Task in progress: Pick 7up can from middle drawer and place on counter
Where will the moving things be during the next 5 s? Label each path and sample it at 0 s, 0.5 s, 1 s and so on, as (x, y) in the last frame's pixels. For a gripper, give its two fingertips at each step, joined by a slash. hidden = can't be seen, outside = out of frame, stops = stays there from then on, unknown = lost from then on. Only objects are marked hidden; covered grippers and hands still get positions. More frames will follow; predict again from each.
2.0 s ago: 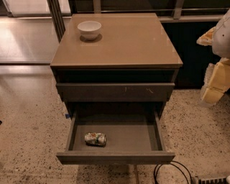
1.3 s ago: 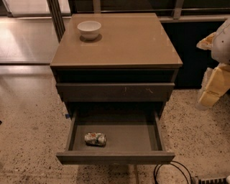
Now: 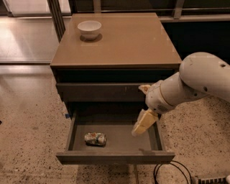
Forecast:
robot gripper with yellow fingers: (139, 87)/(134, 134) (130, 94)/(125, 139) (127, 96)/(121, 140) (120, 100)/(114, 140) (112, 105)/(106, 142) (105, 111)/(99, 145) (97, 115)/(91, 147) (96, 117)/(90, 147) (95, 119)/(89, 148) (93, 123)/(89, 148) (92, 129)/(89, 148)

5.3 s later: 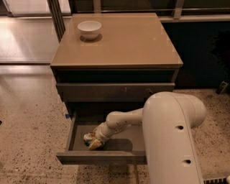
7up can: (94, 140) (94, 140) (95, 137) (100, 129) (108, 117) (113, 99) (119, 80) (124, 62) (124, 53) (124, 49) (125, 48)
robot gripper with yellow fingers: (91, 133)/(90, 149) (91, 133)/(90, 147) (91, 130)/(91, 144) (96, 121)/(95, 136) (102, 109)/(104, 125) (108, 91)/(110, 107) (114, 71)/(115, 88) (119, 52)/(118, 70) (120, 45)/(118, 60) (120, 43)/(117, 54) (121, 42)/(118, 52)

